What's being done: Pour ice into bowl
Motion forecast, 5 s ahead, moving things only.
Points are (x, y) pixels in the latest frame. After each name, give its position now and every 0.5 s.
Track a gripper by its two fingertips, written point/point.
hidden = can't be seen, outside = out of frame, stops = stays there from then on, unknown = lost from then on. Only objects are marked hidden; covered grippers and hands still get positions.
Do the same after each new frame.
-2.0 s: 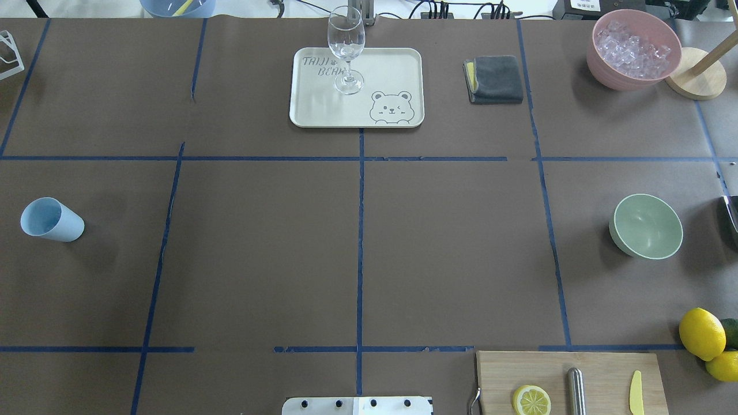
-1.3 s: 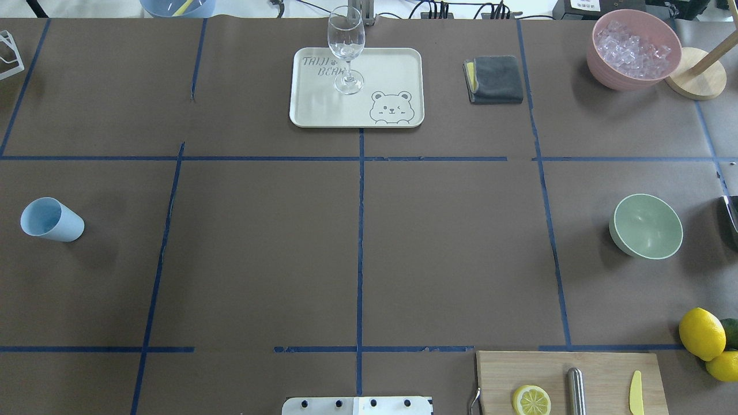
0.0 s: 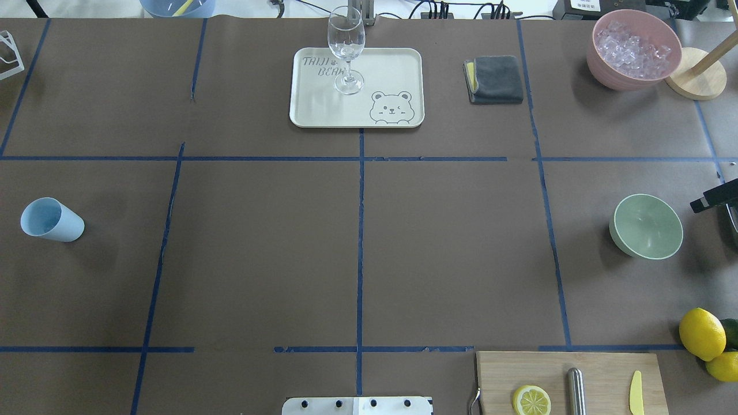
green bowl: (646, 226) (646, 226) (646, 226) (636, 220) (614, 213) (484, 209) (363, 208) (303, 220) (303, 228) stops
robot's right gripper: (695, 209)/(727, 203) (663, 215)/(700, 212) (651, 228)/(686, 225) (654, 230)/(667, 229) (636, 213)/(638, 213) (525, 196)/(527, 197) (383, 225)/(385, 226) (329, 239)/(332, 240) (329, 246)/(331, 248) (315, 235)/(341, 251) (352, 186)/(389, 214)

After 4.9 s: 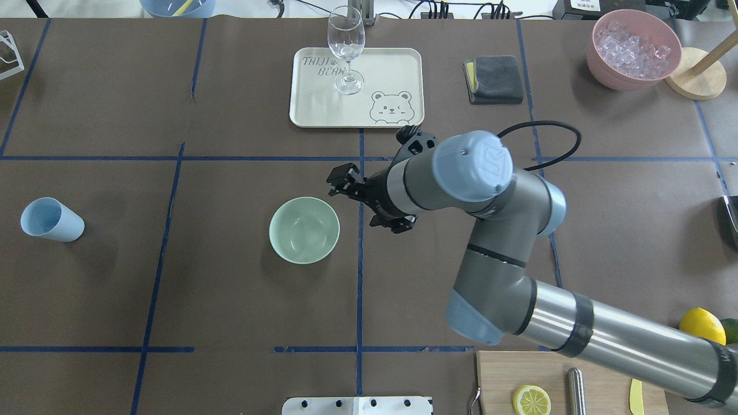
robot's left gripper: outside outside outside/(6, 188) outside/(10, 215) outside/(32, 235) (8, 254)/(52, 253) (24, 251)/(67, 251) (32, 241)/(76, 240) (30, 222)/(75, 219) (35, 211)/(80, 207) (35, 207)/(79, 202)
robot's right gripper: (336, 193)/(373, 221) (397, 175)/(432, 206) (404, 177)/(439, 207) stops

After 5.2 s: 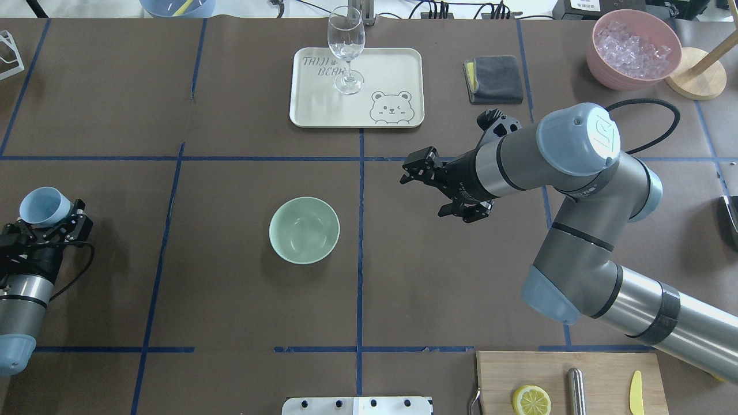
light blue cup: (48, 209) (46, 204) (66, 192) (101, 188) (173, 212) (224, 221) (263, 224) (266, 220) (261, 220) (256, 220) (253, 218)
small batch of ice cubes: hidden hidden hidden hidden (171, 217) (212, 224) hidden hidden hidden (310, 233) (310, 234)
robot's left gripper: (38, 206)/(82, 202) (44, 199)/(77, 197) (58, 183)/(93, 188) (96, 168)/(132, 182) (181, 198)/(212, 217) (224, 199)/(249, 222) (261, 199)/(273, 224) (275, 192)/(275, 217) (271, 194)/(262, 218) (268, 195)/(255, 218) (268, 190)/(256, 215)

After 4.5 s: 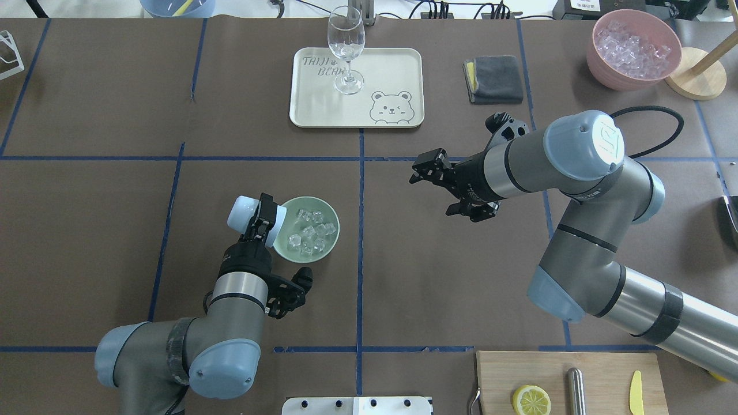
light blue cup: (256, 220) (253, 218) (249, 216) (228, 223) (188, 222) (140, 220) (78, 220) (42, 220) (29, 219) (49, 218) (52, 215)
robot's left gripper: (268, 195)/(255, 218) (268, 191)/(256, 215) (253, 190)/(256, 218) (217, 211)/(243, 232) (167, 225)/(203, 231) (124, 215)/(161, 217) (75, 218)/(111, 219) (37, 215)/(72, 215) (29, 214)/(63, 213) (54, 213)/(86, 212) (50, 209)/(83, 209)
robot's right gripper: (413, 180)/(446, 210) (413, 182)/(446, 211) (411, 182)/(445, 211) (409, 181)/(442, 210) (409, 178)/(442, 207) (408, 178)/(442, 207) (407, 178)/(441, 207) (404, 181)/(438, 209) (402, 185)/(435, 214) (399, 190)/(432, 218) (397, 192)/(431, 220)

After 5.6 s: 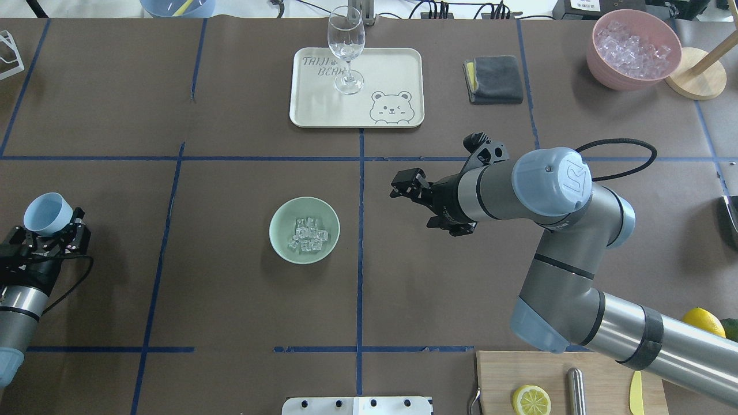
robot's left gripper: (49, 210)/(82, 210) (42, 213)/(87, 212) (44, 223)/(88, 224) (42, 240)/(85, 245) (34, 262)/(76, 275) (7, 281)/(44, 305) outside/(24, 291) outside outside stops
robot's right gripper: (394, 194)/(428, 222) (394, 195)/(427, 222) (393, 195)/(427, 222) (393, 195)/(427, 223) (392, 195)/(426, 223) (385, 196)/(419, 224) (358, 203)/(394, 230) (340, 208)/(376, 234) (315, 216)/(353, 239) (312, 236)/(352, 251) (332, 247)/(340, 249)

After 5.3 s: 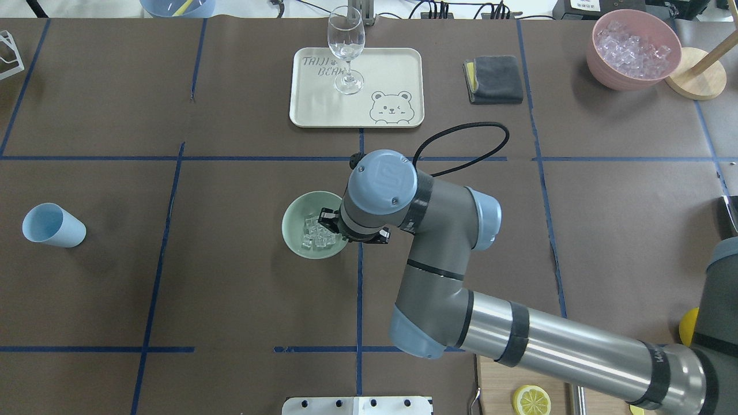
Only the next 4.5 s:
green bowl: (317, 225) (419, 216) (545, 220) (585, 213) (622, 207) (614, 207) (609, 211) (608, 214) stops
small batch of ice cubes: (319, 233) (416, 224) (533, 229) (573, 223) (609, 217) (600, 217) (597, 220) (595, 222) stops
robot's right gripper: (349, 237)/(352, 238) (445, 225)/(448, 226) (566, 224)/(569, 224) (643, 218)/(645, 218) (640, 212)/(642, 212) (630, 212)/(632, 212) (623, 219)/(625, 219) (614, 218)/(635, 218) (647, 187)/(678, 193) (689, 170)/(722, 173)

